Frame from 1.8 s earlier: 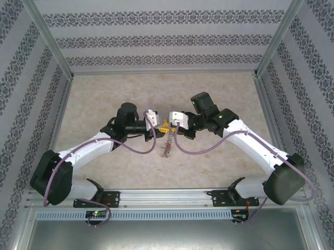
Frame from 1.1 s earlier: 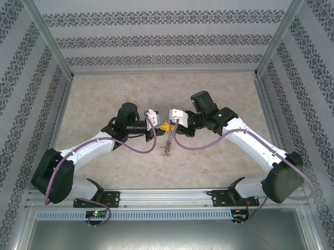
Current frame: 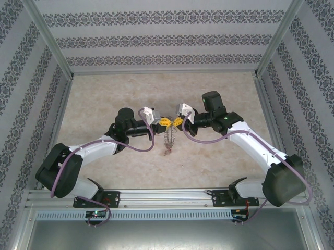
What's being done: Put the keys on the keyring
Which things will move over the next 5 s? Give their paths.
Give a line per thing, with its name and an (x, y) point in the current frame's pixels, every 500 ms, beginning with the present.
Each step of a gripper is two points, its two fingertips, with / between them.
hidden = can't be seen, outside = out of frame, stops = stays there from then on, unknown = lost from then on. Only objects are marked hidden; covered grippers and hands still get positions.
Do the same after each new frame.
grey disc keyring with keys: (170, 135) (170, 136) (170, 136) (169, 137) (170, 133) (170, 131) (171, 133) (170, 137) (169, 140) (168, 143) (168, 143)
robot's left gripper: (171, 124)/(171, 124) (171, 125)/(171, 126) (170, 125)/(171, 129) (170, 128)/(170, 128) (172, 123)/(172, 123) (173, 121)/(173, 122) (171, 122)/(172, 125) (171, 126)/(171, 127) (169, 132)/(169, 133) stops
robot's right gripper: (174, 125)/(174, 125) (173, 127)/(173, 127) (173, 129)/(173, 129) (172, 129)/(172, 129) (173, 126)/(173, 123) (174, 124)/(174, 120) (174, 125)/(174, 124) (172, 127)/(172, 127) (171, 132)/(171, 132) stops

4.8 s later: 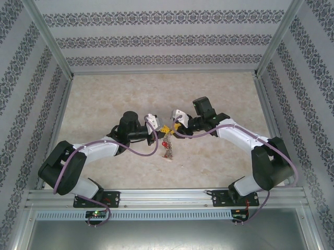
grey disc keyring with keys: (168, 143) (168, 144) (167, 144) (166, 143) (163, 137) (160, 134) (162, 120) (162, 121) (163, 126) (165, 130) (165, 131)
robot's left gripper: (169, 131)/(169, 131) (168, 131)/(168, 132) (167, 130)/(167, 130) (165, 128)/(165, 129) (162, 125)/(163, 125) (162, 123)/(162, 123) (148, 104)/(161, 116) (129, 104)/(147, 114) (127, 107)/(146, 117) (102, 107)/(123, 109) (97, 117)/(116, 119)
robot's right gripper: (171, 133)/(172, 129) (172, 135)/(172, 134) (168, 137)/(168, 136) (177, 123)/(182, 117) (164, 140)/(172, 134) (163, 140)/(165, 139) (167, 124)/(168, 124) (167, 121)/(168, 122) (172, 131)/(175, 135) (206, 109)/(223, 116) (217, 115)/(236, 116)

